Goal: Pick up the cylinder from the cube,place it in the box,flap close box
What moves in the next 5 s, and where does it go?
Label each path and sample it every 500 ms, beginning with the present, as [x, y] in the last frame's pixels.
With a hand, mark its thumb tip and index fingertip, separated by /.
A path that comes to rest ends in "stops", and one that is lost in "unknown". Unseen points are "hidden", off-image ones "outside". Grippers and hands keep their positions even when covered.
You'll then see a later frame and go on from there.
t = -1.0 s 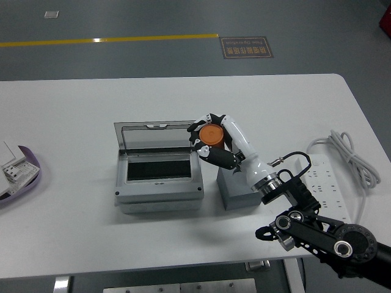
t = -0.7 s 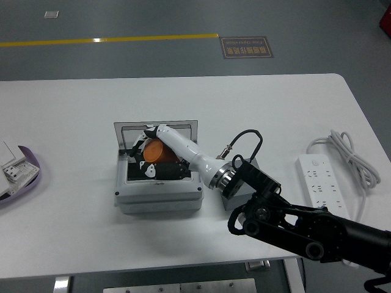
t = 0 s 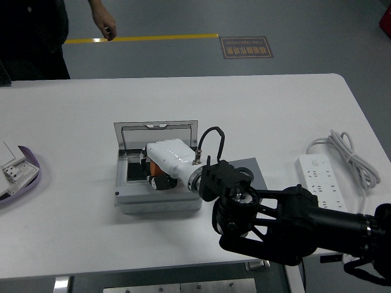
transparent hinged box lid: [156, 136] [156, 136] [156, 142] [156, 142] [156, 138] [156, 137] [158, 157] [158, 165] stops
white and black robot hand: [148, 178]/[143, 170] [144, 177]/[140, 167] [140, 181]/[136, 170] [117, 181]/[119, 146] [125, 142]/[129, 110] [144, 148]/[147, 121] [149, 176]/[151, 150] [163, 156]/[166, 133] [220, 113]/[223, 97] [274, 92]/[274, 83] [280, 90]/[282, 79]
human hand on the left: outside [24, 79]/[20, 85] [83, 62]/[85, 72] [141, 128]/[115, 156] [142, 127]/[116, 156] [141, 126]/[116, 156] [132, 127]/[99, 154] [90, 74]/[71, 98] outside outside outside
human hand on the right: [106, 37]/[111, 40] [135, 73]/[138, 78] [183, 99]/[187, 106] [178, 128]/[199, 154] [181, 123]/[201, 153] [181, 123]/[201, 155] [185, 127]/[210, 154] [165, 91]/[177, 103] outside outside outside

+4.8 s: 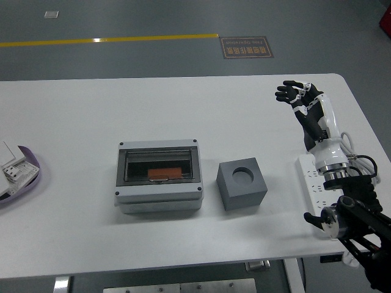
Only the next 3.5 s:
white and black robot hand: [287, 89]/[283, 82] [271, 92]/[279, 73] [279, 92]/[289, 71] [286, 91]/[296, 68] [291, 89]/[300, 68] [294, 90]/[302, 70] [295, 88]/[302, 70] [305, 85]/[312, 68]

